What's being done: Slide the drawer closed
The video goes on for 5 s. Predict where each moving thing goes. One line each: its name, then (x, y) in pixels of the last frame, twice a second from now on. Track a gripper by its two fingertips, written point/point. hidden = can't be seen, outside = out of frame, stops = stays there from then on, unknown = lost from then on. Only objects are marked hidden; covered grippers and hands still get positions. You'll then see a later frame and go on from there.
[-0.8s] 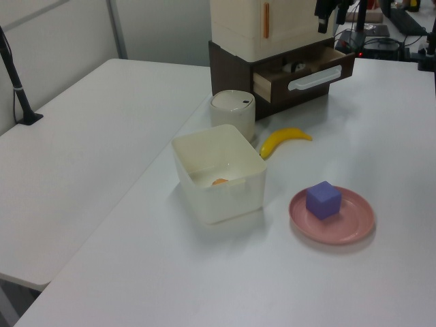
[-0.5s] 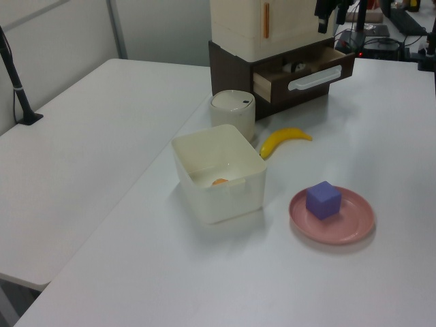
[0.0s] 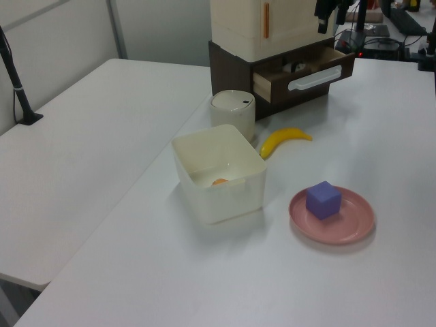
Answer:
dark brown drawer with white handle: (303, 72) (303, 72) (303, 72) (303, 72) (303, 72) (303, 72) (300, 70) (291, 64) (287, 61) stops
gripper: (339, 24)/(322, 32) (339, 25)/(322, 33) (341, 28)/(324, 37) (354, 48)/(340, 58) (355, 78)/(354, 78) (336, 99)/(335, 99) (319, 100)/(318, 101) (308, 80)/(308, 80) (306, 76)/(305, 76) (304, 75)/(304, 75) (314, 84)/(314, 84)

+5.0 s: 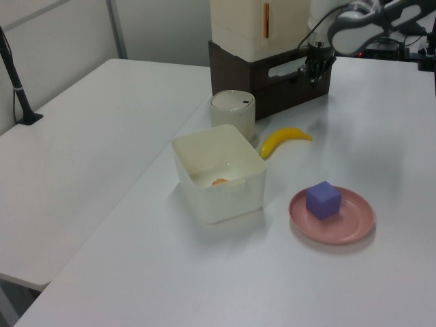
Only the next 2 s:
gripper: (314, 84)/(314, 84) (335, 55)/(335, 55) (337, 36)/(328, 40) (339, 31)/(323, 39) (341, 27)/(328, 34)

